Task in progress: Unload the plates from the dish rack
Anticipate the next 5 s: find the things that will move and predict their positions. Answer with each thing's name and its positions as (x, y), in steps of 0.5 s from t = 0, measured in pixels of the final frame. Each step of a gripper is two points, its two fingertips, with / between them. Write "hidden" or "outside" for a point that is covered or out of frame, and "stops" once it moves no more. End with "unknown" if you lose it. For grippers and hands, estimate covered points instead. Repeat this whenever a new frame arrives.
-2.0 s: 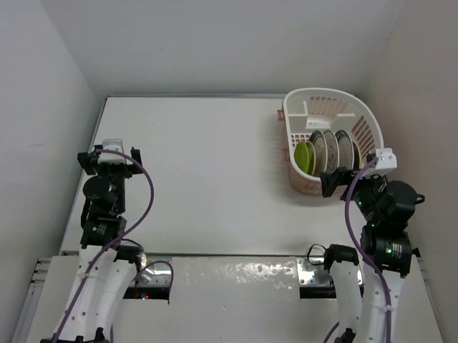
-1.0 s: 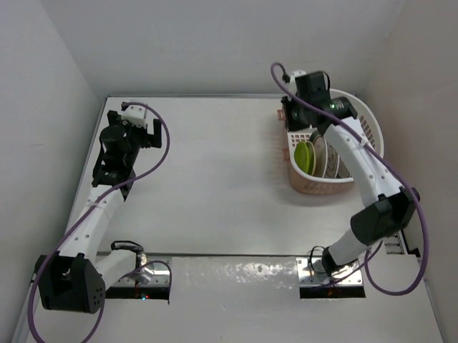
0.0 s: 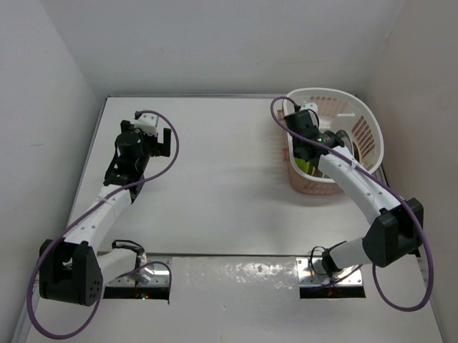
lime green plate: (303, 157) (303, 157) (303, 157) (303, 156) (303, 142) (298, 124) (253, 166) (230, 194) (230, 205) (230, 210) (230, 210)
robot's left gripper: (141, 130)/(168, 136) (139, 130)/(167, 136) (139, 130)/(167, 136) (139, 132)/(166, 138) (138, 130)/(166, 137) (135, 135)/(164, 138) (121, 138)/(151, 134) (120, 140)/(150, 136) (123, 144)/(153, 141) stops
robot's right gripper: (304, 149)/(309, 149) (306, 152)/(310, 151) (309, 157)/(310, 157) (312, 152)/(313, 152) (316, 136)/(317, 136) (320, 111)/(321, 111) (252, 157)/(253, 157) (244, 198)/(245, 198) (245, 202)/(246, 202) (244, 206)/(248, 207) (244, 206)/(253, 206)

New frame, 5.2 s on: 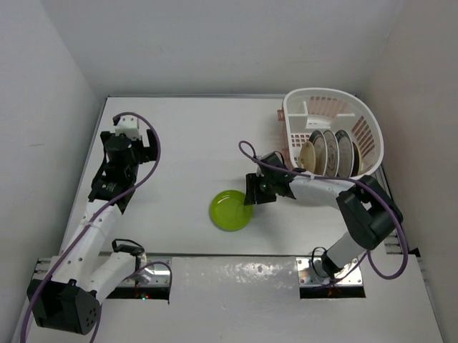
beige patterned plate: (308, 157) (308, 157) (308, 157) (308, 157) (308, 157) (309, 140) (284, 150) (236, 200) (232, 207) stops
robot's right gripper: (245, 203)/(256, 202) (278, 128)/(285, 127) (313, 145)/(320, 144) (310, 157)/(315, 156) (316, 157)/(317, 156) (317, 137)/(318, 136) (304, 103)/(305, 102) (249, 191)/(250, 191) (243, 197)/(244, 197) (243, 204)/(252, 201) (246, 205)/(255, 201)

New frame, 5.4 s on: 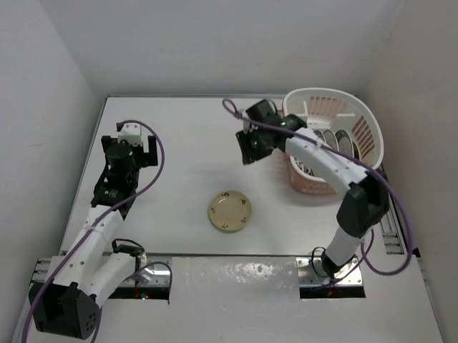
white plate with green and red rim: (317, 154) (317, 154) (317, 154) (320, 149) (323, 141) (301, 98) (231, 145) (210, 149) (207, 150) (185, 163) (148, 184)
robot's left gripper: (119, 145)/(150, 146) (121, 146)/(152, 146) (139, 154)/(164, 163) (149, 162)/(172, 176) (151, 162)/(174, 176) (162, 141)/(183, 152) (177, 134)/(192, 135) (177, 150)/(188, 146) (184, 148)/(185, 147) (163, 156)/(164, 156) (118, 180)/(119, 180)
robot's right gripper: (246, 162)/(253, 159) (317, 137)/(332, 135) (321, 154)/(328, 153) (328, 151)/(329, 151) (340, 130)/(341, 130) (336, 94)/(337, 94) (245, 143)/(246, 143) (232, 145)/(233, 145) (230, 146)/(231, 146) (226, 152)/(236, 153) (230, 152)/(240, 151)

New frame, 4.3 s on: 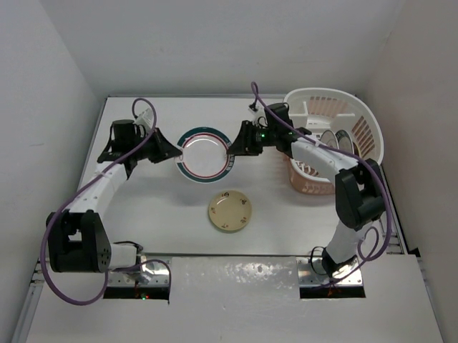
white plate with green and red rim: (205, 154) (154, 178) (141, 193) (135, 204) stops
white plate with thin rim and central motif: (328, 154) (328, 154) (328, 154) (328, 154) (328, 154) (328, 154) (328, 154) (328, 154) (332, 145) (308, 106) (225, 136)
robot's left gripper: (179, 152)/(180, 151) (135, 168)/(137, 168) (112, 191)/(113, 190) (111, 204)/(114, 204) (108, 207)/(118, 205) (79, 180)/(97, 179) (97, 156)/(115, 155) (109, 154)/(127, 154) (110, 154)/(128, 154) (112, 150)/(130, 151) (127, 145)/(144, 146)
robot's right gripper: (228, 152)/(233, 153) (229, 153)/(238, 153) (231, 153)/(240, 152) (234, 156)/(244, 154) (240, 156)/(250, 153) (312, 126)/(327, 125) (334, 144)/(347, 143) (338, 151)/(340, 150) (343, 147)/(344, 146) (354, 97)/(355, 96) (228, 130)/(229, 130)

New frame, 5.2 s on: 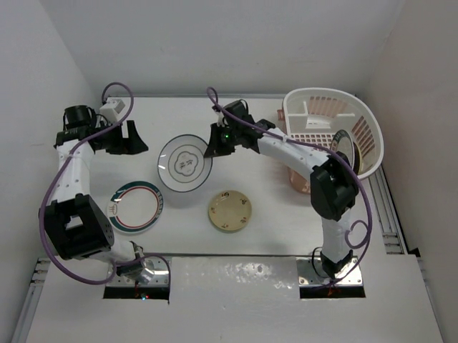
white plate with thin rim and central motif: (185, 163) (178, 159) (163, 167) (137, 191) (130, 207) (135, 210) (139, 210) stops
robot's left gripper: (132, 147)/(148, 148) (149, 156)/(155, 155) (149, 156)/(151, 156) (106, 177)/(108, 177) (110, 199)/(114, 199) (105, 203)/(117, 202) (109, 201)/(122, 201) (95, 173)/(111, 174) (100, 169)/(116, 170) stops
robot's right gripper: (207, 154)/(207, 154) (192, 151)/(193, 151) (194, 158)/(198, 159) (196, 163)/(205, 163) (201, 167)/(210, 165) (204, 168)/(214, 165) (214, 164)/(226, 160) (340, 122)/(363, 122) (350, 143)/(361, 142) (350, 148)/(353, 148) (356, 145)/(357, 145)

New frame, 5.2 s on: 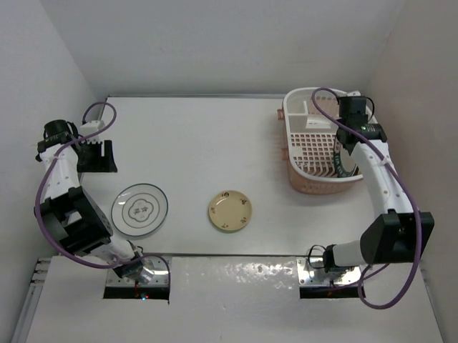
white plate with green lettered rim: (346, 152) (335, 101) (205, 152) (174, 168) (163, 173) (148, 184) (137, 199) (141, 211) (147, 213) stops
robot's left gripper: (101, 170)/(117, 170) (105, 164)/(121, 165) (128, 154)/(144, 158) (143, 162)/(155, 163) (148, 163)/(151, 163) (123, 173)/(125, 173) (117, 186)/(118, 186) (113, 196)/(124, 199) (116, 201)/(128, 203) (106, 182)/(121, 182) (103, 176)/(119, 175)
robot's right gripper: (360, 142)/(361, 142) (360, 104)/(361, 104) (221, 136)/(222, 136) (188, 157)/(188, 157) (192, 159)/(192, 159) (192, 171)/(205, 168) (199, 168)/(212, 163) (202, 171)/(215, 165) (207, 168)/(220, 161) (318, 118)/(340, 121) (355, 151)/(360, 151)

